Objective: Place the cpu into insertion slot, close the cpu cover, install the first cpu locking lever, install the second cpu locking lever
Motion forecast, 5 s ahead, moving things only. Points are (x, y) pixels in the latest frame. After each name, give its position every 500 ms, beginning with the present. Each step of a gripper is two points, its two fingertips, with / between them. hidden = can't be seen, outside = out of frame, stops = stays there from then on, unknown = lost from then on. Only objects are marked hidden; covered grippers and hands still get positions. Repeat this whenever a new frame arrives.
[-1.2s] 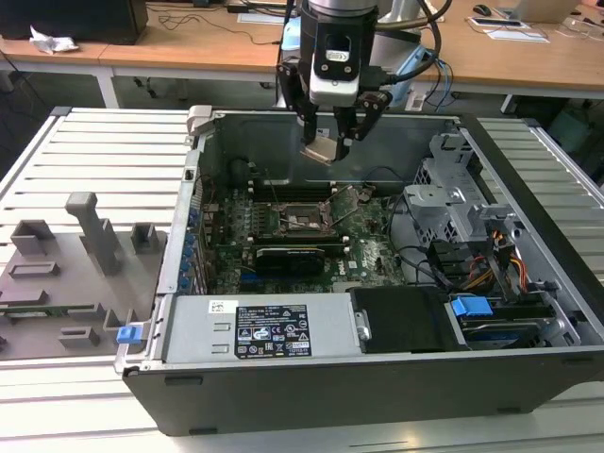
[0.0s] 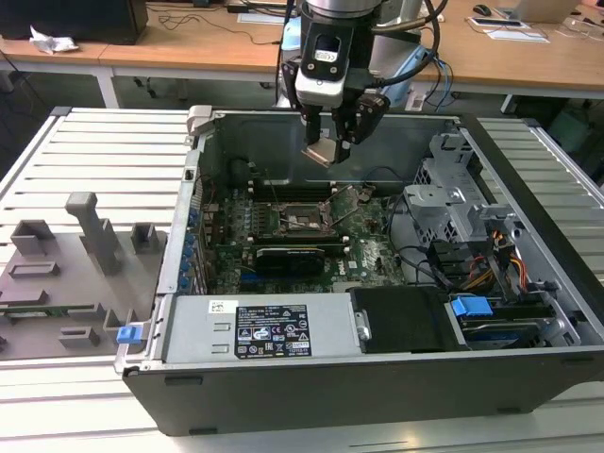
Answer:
square silver CPU: (325, 151) (325, 152) (326, 154) (327, 155) (327, 157) (327, 160) (326, 163) (324, 166) (323, 168) (323, 172) (323, 175)
gripper: (338, 162)/(314, 147) (338, 164)/(316, 148) (338, 166)/(318, 148) (337, 168)/(320, 150) (336, 171)/(322, 152) (335, 175)/(323, 155) (332, 179)/(321, 159) (331, 181)/(320, 161) (331, 182)/(320, 162) (330, 185)/(321, 165) (330, 188)/(321, 168)

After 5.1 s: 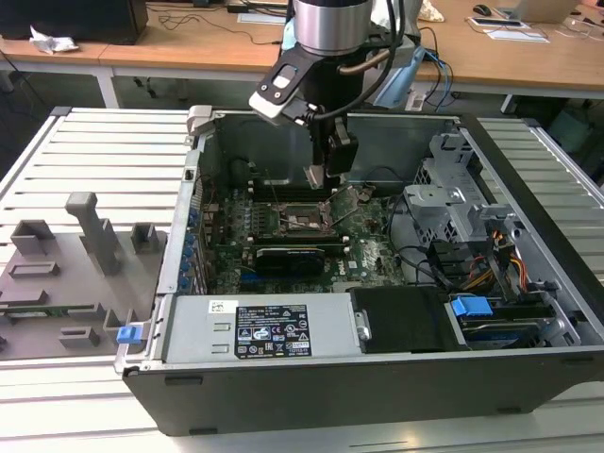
square silver CPU: (323, 176) (320, 183) (316, 187) (311, 189) (310, 193) (309, 196) (307, 200) (306, 203) stops
gripper: (329, 189)/(321, 169) (325, 197)/(318, 176) (325, 200)/(318, 180) (316, 203)/(310, 182) (315, 207)/(311, 186) (313, 211)/(310, 190) (312, 214)/(309, 194) (310, 217)/(308, 197) stops

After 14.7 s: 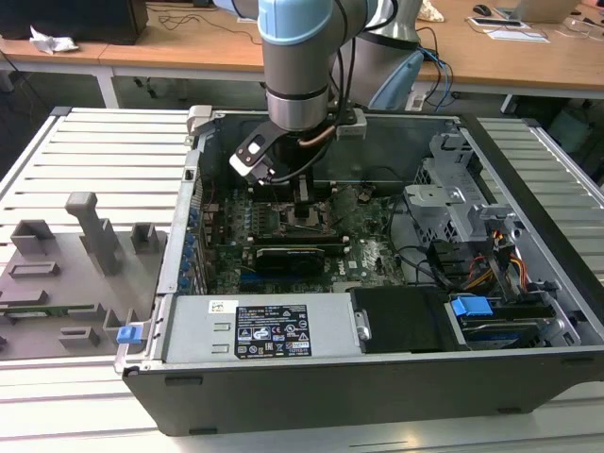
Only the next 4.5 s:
gripper: (302, 218)/(302, 216) (302, 216)/(302, 216) (302, 214)/(302, 214) (302, 212)/(302, 212) (307, 212)/(307, 212) (307, 208)/(307, 208) (315, 206)/(315, 206) (316, 195)/(316, 195) (317, 190)/(317, 190) (320, 190)/(320, 190)

